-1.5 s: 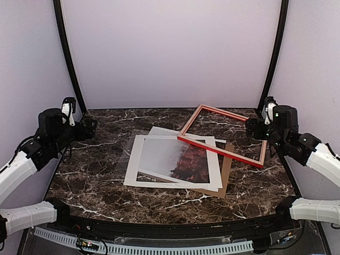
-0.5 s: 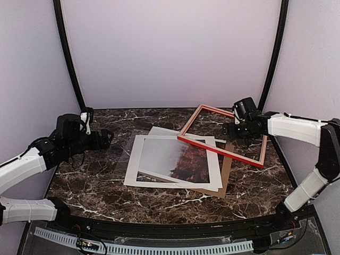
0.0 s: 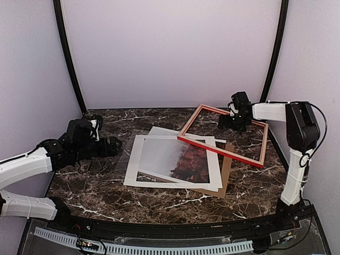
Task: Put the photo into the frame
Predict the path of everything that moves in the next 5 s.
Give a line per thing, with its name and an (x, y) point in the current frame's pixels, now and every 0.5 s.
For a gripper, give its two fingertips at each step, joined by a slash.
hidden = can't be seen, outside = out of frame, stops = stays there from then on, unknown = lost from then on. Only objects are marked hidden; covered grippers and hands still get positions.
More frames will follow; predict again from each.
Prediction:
red wooden picture frame: (226, 134) (226, 134) (226, 134) (221, 137) (214, 141) (214, 141) (219, 141) (240, 150) (243, 151) stops
clear plastic sheet: (164, 157) (164, 157) (164, 157) (152, 159) (142, 161) stops
white mat board: (174, 161) (173, 161) (171, 162) (156, 165) (143, 167) stops
red forest photo: (182, 158) (181, 158) (180, 159) (164, 163) (152, 166) stops
brown backing board: (189, 163) (187, 163) (186, 164) (170, 169) (158, 172) stops
robot's left gripper: (103, 144)/(122, 143) (106, 148)/(125, 147) (108, 154)/(127, 151) (108, 178)/(126, 171) (105, 184)/(124, 178) (106, 173)/(125, 168) (106, 169)/(126, 165) (107, 166)/(127, 164) (99, 173)/(118, 169) (100, 190)/(117, 183) (104, 196)/(120, 187)
robot's right gripper: (218, 127)/(234, 128) (214, 132)/(229, 134) (213, 139)/(225, 142) (194, 151)/(207, 153) (193, 155)/(208, 156) (207, 164)/(222, 158) (216, 168)/(225, 165) (223, 171)/(230, 170) (214, 162)/(233, 159) (178, 143)/(196, 139) (175, 152)/(191, 147)

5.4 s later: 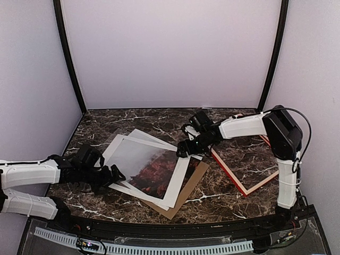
red wooden picture frame: (243, 151) (243, 151) (243, 151) (243, 151) (234, 154) (222, 158) (218, 159) stops
clear plastic sheet: (142, 161) (135, 155) (129, 154) (125, 154) (125, 154) (125, 154) (125, 154) (126, 154) (126, 154) (128, 154) (132, 153)
white mat board: (143, 168) (136, 162) (129, 162) (124, 163) (124, 163) (124, 163) (124, 163) (124, 162) (125, 162) (127, 161) (131, 161)
red forest photo: (152, 167) (144, 168) (135, 170) (129, 171) (129, 171) (129, 171) (129, 171) (129, 171) (129, 171) (131, 170) (134, 170)
brown backing board: (158, 174) (148, 176) (137, 177) (131, 178) (131, 178) (131, 178) (131, 178) (131, 178) (131, 178) (132, 178) (134, 177)
robot's left gripper: (109, 189)/(124, 179) (101, 171)/(115, 160) (83, 164)/(96, 151) (80, 156)/(93, 145) (87, 159)/(101, 148) (87, 166)/(102, 156) (89, 166)/(103, 156) (91, 158)/(106, 148) (92, 159)/(106, 150) (96, 157)/(108, 149) (100, 155)/(111, 147)
robot's right gripper: (177, 156)/(192, 152) (172, 167)/(187, 166) (165, 171)/(184, 168) (208, 157)/(226, 156) (207, 167)/(218, 165) (176, 169)/(191, 165) (159, 153)/(175, 151) (150, 159)/(165, 158) (149, 155)/(163, 157) (149, 153)/(161, 157) (153, 150)/(163, 155)

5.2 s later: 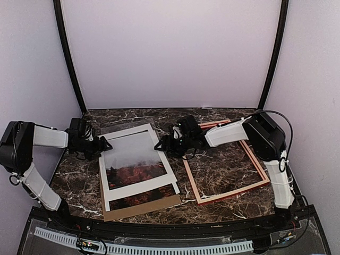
clear plastic sheet: (133, 153) (136, 153) (137, 153) (138, 153) (140, 151) (142, 146) (154, 137) (152, 137) (150, 137) (149, 136) (145, 136)
robot's left gripper: (102, 155)/(112, 147) (104, 156)/(115, 148) (105, 156)/(115, 149) (104, 156)/(115, 149) (106, 156)/(116, 149) (107, 153)/(118, 146) (113, 144)/(121, 135) (119, 140)/(123, 130) (121, 139)/(123, 132) (121, 134)/(121, 131) (120, 132)/(120, 132)
robot's right gripper: (155, 149)/(165, 154) (158, 151)/(168, 155) (159, 150)/(168, 153) (162, 152)/(167, 155) (158, 151)/(162, 154) (161, 147)/(161, 147) (169, 128)/(170, 128) (171, 129)/(171, 129) (172, 130)/(172, 130) (177, 136)/(178, 136) (177, 138)/(180, 141)

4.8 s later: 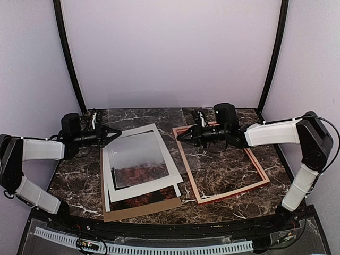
red wooden picture frame: (218, 159) (218, 159) (218, 159) (210, 162) (203, 165) (200, 167) (200, 167) (201, 168) (202, 169) stops
clear plastic sheet: (150, 137) (136, 134) (129, 124) (123, 115) (127, 112) (138, 112) (152, 114) (168, 118) (188, 132) (210, 146) (215, 156)
white mat board: (138, 161) (138, 161) (138, 161) (135, 161) (131, 161) stops
red forest photo: (138, 170) (138, 170) (138, 170) (135, 170) (132, 170) (130, 170) stops
brown backing board: (137, 177) (137, 177) (137, 177) (135, 177) (132, 177) (129, 177) stops
robot's left gripper: (121, 133)/(121, 133) (115, 123)/(115, 123) (109, 113)/(109, 113) (102, 103)/(102, 103) (101, 99)/(101, 99) (113, 97)/(113, 96) (131, 105)/(131, 105) (145, 107)/(145, 107) (166, 118)/(166, 118) (190, 124)/(190, 124) (189, 147)/(190, 147)
robot's right gripper: (178, 139)/(178, 139) (184, 145)/(194, 151) (188, 164)/(199, 167) (176, 179)/(185, 180) (159, 180)/(171, 181) (206, 150)/(219, 152) (228, 165)/(242, 165) (236, 170)/(242, 171) (237, 174)/(248, 177) (253, 151)/(265, 158) (253, 147)/(266, 153)

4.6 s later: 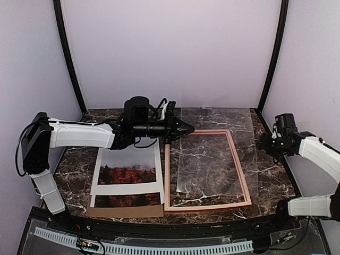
clear plastic sheet: (217, 150) (215, 158) (212, 166) (207, 160) (199, 145) (200, 146) (206, 157) (209, 165) (205, 168) (202, 170) (200, 171)
robot's left gripper: (193, 129)/(193, 129) (186, 154)/(186, 154) (185, 156)/(186, 155) (187, 145)/(187, 145) (179, 123)/(179, 123) (184, 124)/(184, 124) (195, 128)/(195, 128) (188, 153)/(188, 153) (181, 158)/(181, 158) (177, 159)/(177, 159) (176, 160)/(176, 160)
robot's right gripper: (256, 145)/(268, 152) (252, 149)/(264, 155) (246, 161)/(257, 167) (241, 169)/(248, 173) (235, 172)/(240, 175) (241, 156)/(251, 163) (255, 150)/(265, 157) (249, 151)/(260, 157) (241, 153)/(256, 161) (239, 156)/(254, 163) (238, 156)/(253, 164)

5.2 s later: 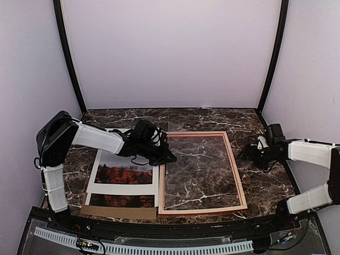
clear plastic sheet: (200, 171) (199, 171) (200, 170) (207, 156) (219, 148) (213, 164) (206, 171) (203, 172) stops
robot's left gripper: (175, 160)/(175, 160) (175, 160)/(175, 160) (177, 158)/(177, 158) (188, 138)/(188, 138) (199, 127)/(199, 127) (192, 150)/(192, 150) (182, 160)/(182, 160) (179, 160)/(179, 160) stops
robot's right gripper: (237, 157)/(252, 164) (236, 157)/(251, 164) (234, 160)/(249, 166) (238, 151)/(253, 158) (248, 141)/(264, 149) (244, 145)/(259, 153) (235, 156)/(250, 163) (234, 158)/(249, 164) stops

